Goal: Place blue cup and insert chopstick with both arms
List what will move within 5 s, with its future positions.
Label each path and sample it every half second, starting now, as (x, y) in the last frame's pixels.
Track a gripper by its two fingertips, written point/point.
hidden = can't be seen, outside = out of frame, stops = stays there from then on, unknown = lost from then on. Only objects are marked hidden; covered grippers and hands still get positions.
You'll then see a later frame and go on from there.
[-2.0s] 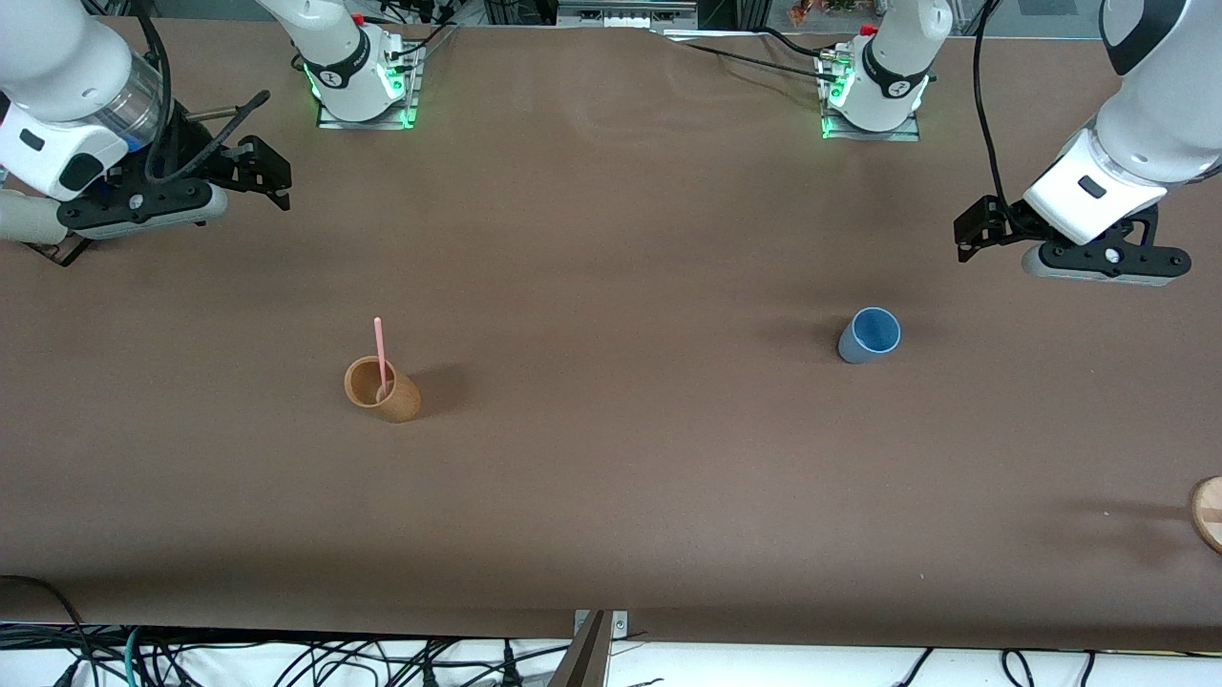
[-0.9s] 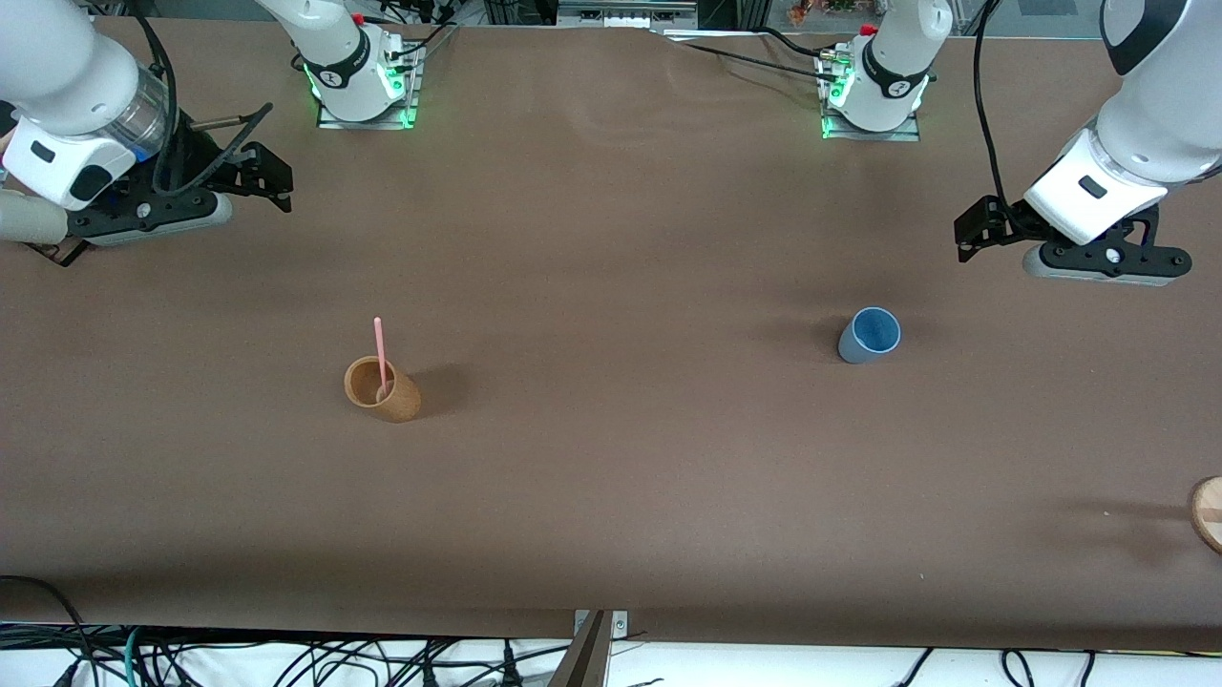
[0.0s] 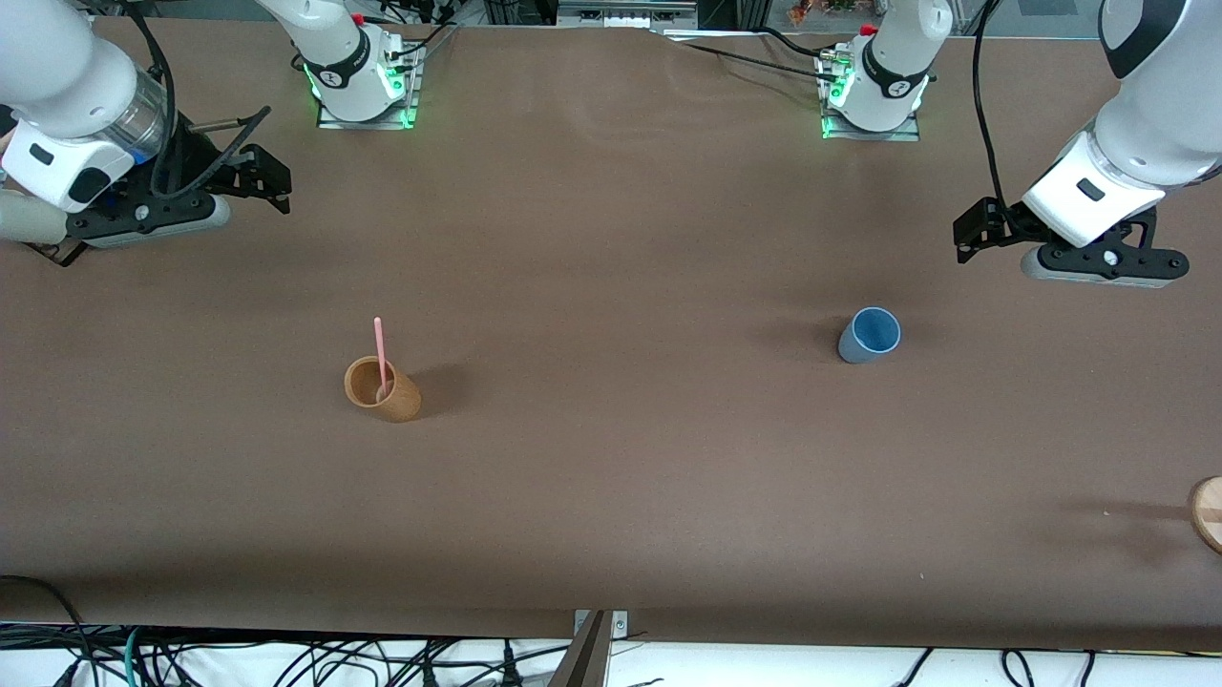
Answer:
blue cup: (869, 336) (869, 336) (869, 336) (869, 336) (869, 336) (869, 336) (869, 336) (869, 336) (856, 332) (798, 313) (699, 287)
robot's left gripper: (962, 255)/(1038, 262) (963, 256)/(1040, 263) (963, 259)/(1039, 265) (963, 260)/(1039, 266) (961, 260)/(1037, 266) (954, 274)/(1023, 281) (888, 326)/(943, 335) (875, 333)/(913, 341) (888, 346)/(891, 347) (829, 324)/(832, 325) (698, 274)/(701, 275)
robot's right gripper: (208, 221)/(283, 208) (207, 223)/(283, 210) (206, 231)/(282, 218) (209, 241)/(284, 228) (210, 247)/(285, 234) (234, 268)/(304, 256) (297, 317)/(357, 310) (334, 340)/(389, 337) (343, 341)/(390, 340) (357, 351)/(400, 350) (367, 353)/(393, 352)

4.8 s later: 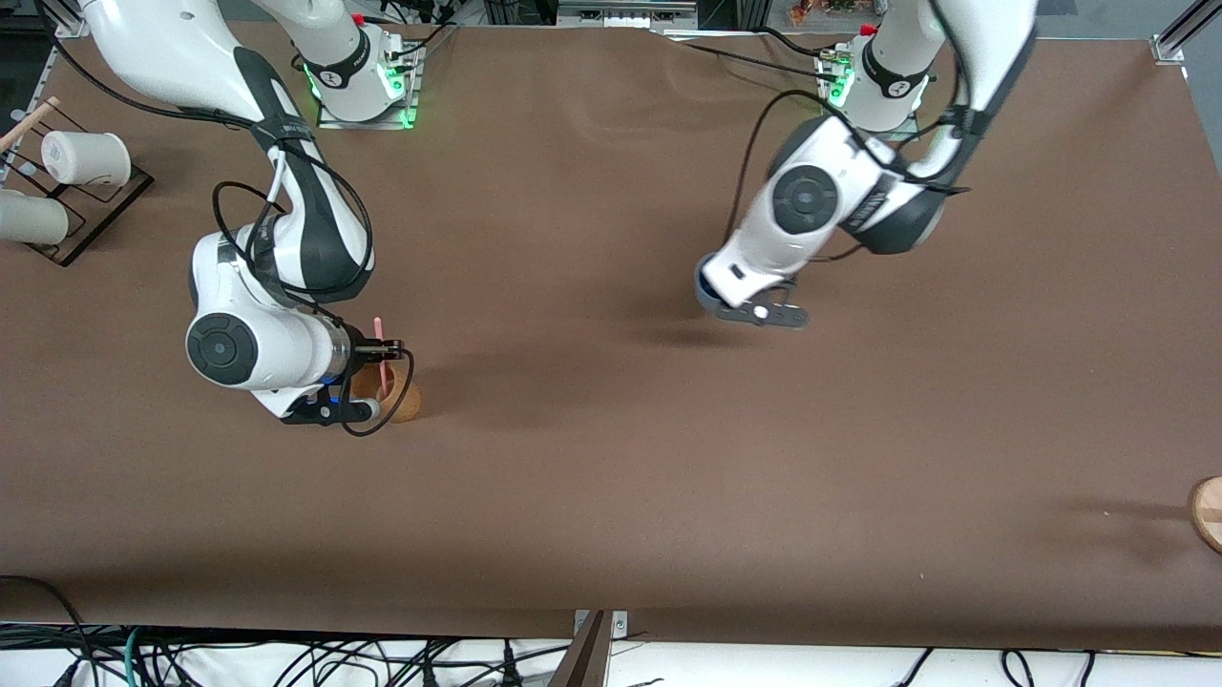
blue cup: (720, 286) (663, 288) stops
pink chopstick: (382, 361) (380, 361) (377, 358) (365, 339) (393, 281) (514, 237) (651, 240) (675, 229) (678, 229) (669, 245) (663, 254)
robot's left gripper: (738, 286)/(741, 286) (675, 284)/(679, 284) (663, 264)/(702, 266) (694, 233)/(755, 236) (829, 254)/(900, 263) (961, 265)/(1038, 271) (979, 245)/(1058, 249) (959, 239)/(1038, 246) stops
robot's right gripper: (364, 352)/(395, 351) (369, 354)/(387, 353) (376, 354)/(380, 354) (364, 342)/(368, 342) (358, 259)/(364, 258) (532, 198)/(538, 198) (655, 214)/(659, 215) (686, 211)/(690, 213) (679, 209)/(683, 211) (658, 226)/(683, 240) (499, 273)/(558, 290)

